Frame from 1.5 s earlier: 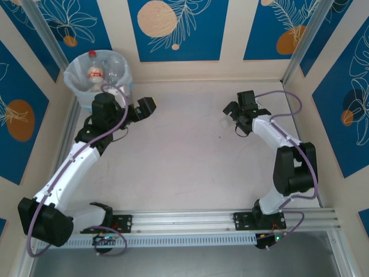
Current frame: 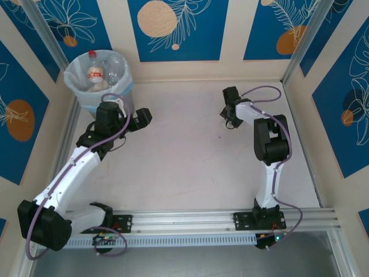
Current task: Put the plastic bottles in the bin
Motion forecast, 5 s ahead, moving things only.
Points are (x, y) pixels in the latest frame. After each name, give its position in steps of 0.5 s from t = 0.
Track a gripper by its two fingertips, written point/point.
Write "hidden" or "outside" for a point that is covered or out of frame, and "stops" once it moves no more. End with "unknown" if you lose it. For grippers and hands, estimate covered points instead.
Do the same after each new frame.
clear bottle with white label: (239, 110) (228, 104) (217, 98) (204, 97) (191, 97) (178, 97) (175, 97) (174, 97) (173, 99) (171, 102) (155, 91)
robot's left gripper: (131, 120)/(148, 114) (131, 120)/(149, 113) (154, 111)/(167, 106) (175, 97)/(183, 96) (178, 95)/(189, 94) (174, 94)/(187, 92) (174, 92)/(183, 91) (173, 93)/(183, 92) (171, 96)/(181, 94) (168, 97)/(179, 96) (152, 88)/(163, 86)
robot's right gripper: (227, 115)/(236, 122) (223, 116)/(230, 119) (211, 108)/(217, 109) (198, 109)/(203, 108) (183, 110)/(189, 107) (176, 112)/(183, 108) (174, 111)/(181, 107) (172, 113)/(185, 105) (174, 114)/(193, 102) (192, 101)/(214, 95) (206, 105)/(223, 105)

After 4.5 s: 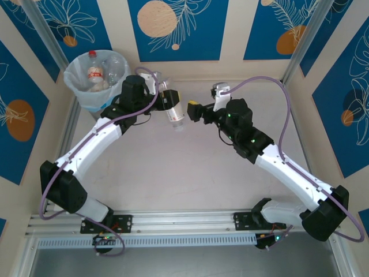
clear bottle with white label: (171, 102) (155, 91) (130, 75) (109, 73) (88, 71) (84, 74) stops
robot's left gripper: (168, 97)/(179, 96) (152, 88)/(164, 87) (117, 61)/(131, 61) (76, 47)/(92, 45) (62, 61)/(77, 56) (71, 67)/(86, 63) (72, 66)/(93, 61) (75, 61)/(95, 53) (109, 97)/(129, 94) (113, 127)/(133, 127) (111, 135)/(131, 136)
robot's right gripper: (191, 102)/(213, 95) (207, 104)/(224, 105) (194, 113)/(209, 106) (193, 114)/(208, 106) (191, 118)/(206, 107) (190, 120)/(204, 108) (188, 121)/(202, 110) (195, 112)/(213, 105) (234, 107)/(254, 110) (253, 121)/(272, 127) (249, 124)/(266, 128)

